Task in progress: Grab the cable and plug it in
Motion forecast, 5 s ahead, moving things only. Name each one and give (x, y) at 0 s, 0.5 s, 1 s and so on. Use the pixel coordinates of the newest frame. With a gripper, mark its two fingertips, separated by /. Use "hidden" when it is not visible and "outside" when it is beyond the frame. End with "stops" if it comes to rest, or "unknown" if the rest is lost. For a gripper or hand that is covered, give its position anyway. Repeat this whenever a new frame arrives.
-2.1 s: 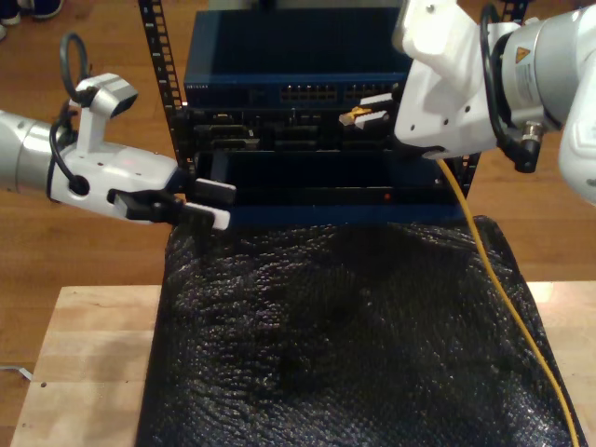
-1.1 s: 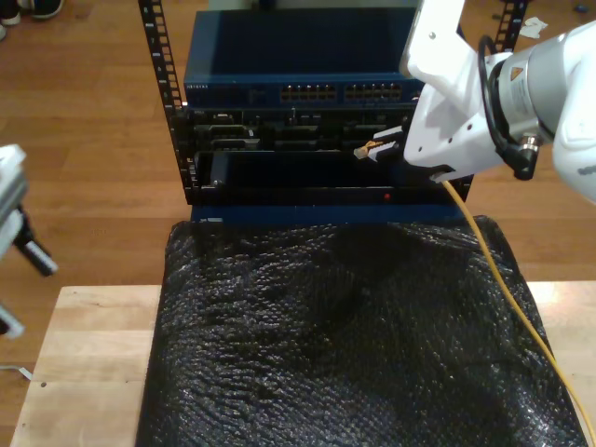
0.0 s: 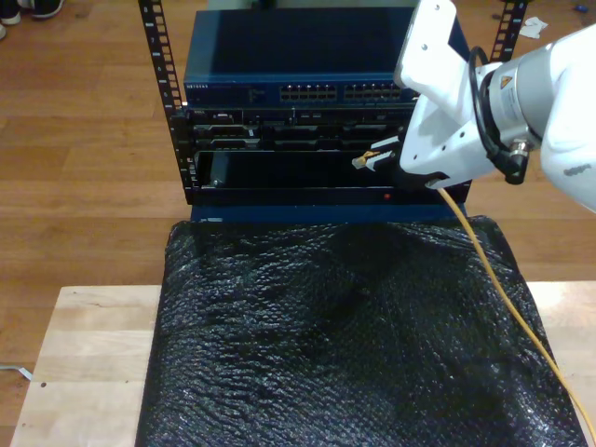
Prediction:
yellow ethernet cable: (492, 274) (492, 274) (491, 277) (492, 276) (493, 277) (499, 275) (498, 266) (497, 263) (488, 243) (480, 253) (476, 260)
right gripper: (372, 147)/(367, 164) (371, 149)/(367, 165) (371, 153)/(367, 169) (373, 152)/(369, 168) (376, 155)/(371, 170) (381, 161)/(377, 176) (379, 156)/(376, 171) (372, 147)/(371, 162) (356, 116)/(358, 131) (344, 123)/(347, 137) (343, 129)/(345, 143)

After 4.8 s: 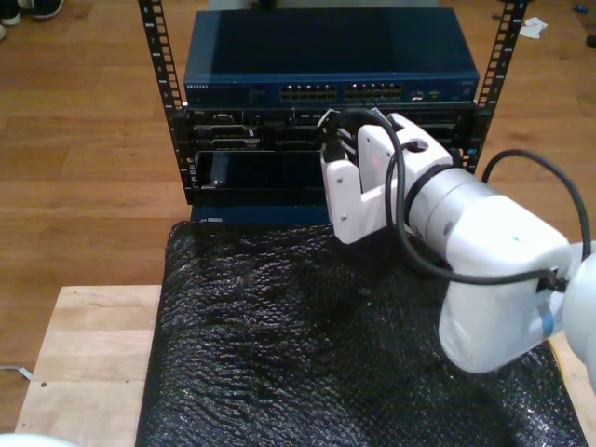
yellow ethernet cable: (475, 261) (479, 260) (482, 259) (490, 253) (508, 247) (504, 232) (503, 235) (497, 229) (490, 234) (487, 235) (485, 235)
right gripper: (339, 129)/(342, 143) (349, 128)/(351, 142) (359, 126)/(360, 140) (380, 116)/(379, 129) (416, 105)/(413, 117) (417, 86)/(414, 98) (416, 89)/(414, 102) (418, 85)/(416, 97) (408, 93)/(406, 104) (403, 95)/(401, 106) (399, 95)/(397, 106)

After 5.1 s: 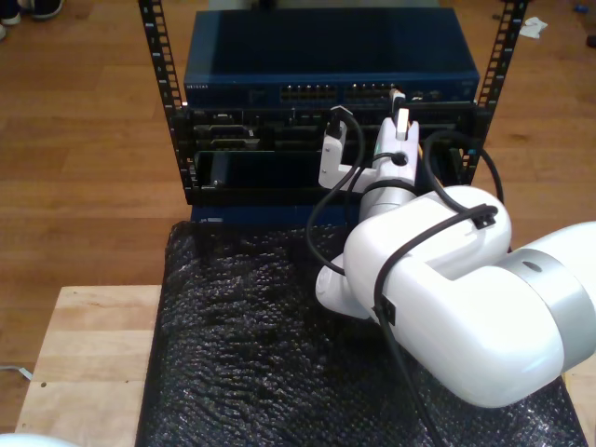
right gripper: (398, 94)/(396, 105) (397, 93)/(395, 104) (401, 89)/(399, 101) (402, 89)/(400, 100) (403, 89)/(401, 100) (403, 88)/(401, 100) (399, 88)/(398, 100) (398, 87)/(397, 98) (386, 84)/(385, 104) (405, 83)/(402, 107) (446, 71)/(441, 98)

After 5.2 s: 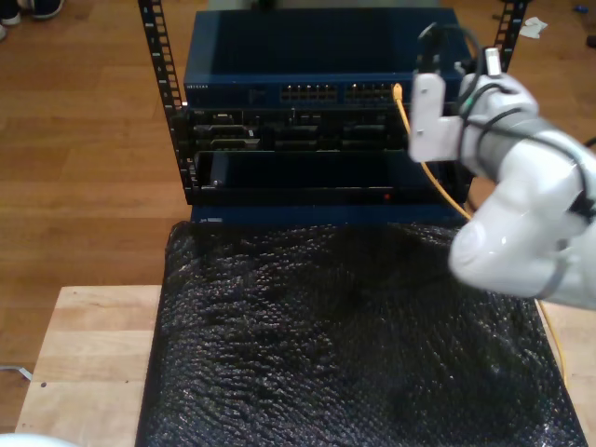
right gripper: (468, 62)/(462, 91) (540, 75)/(534, 106) outside outside outside outside outside outside outside outside outside

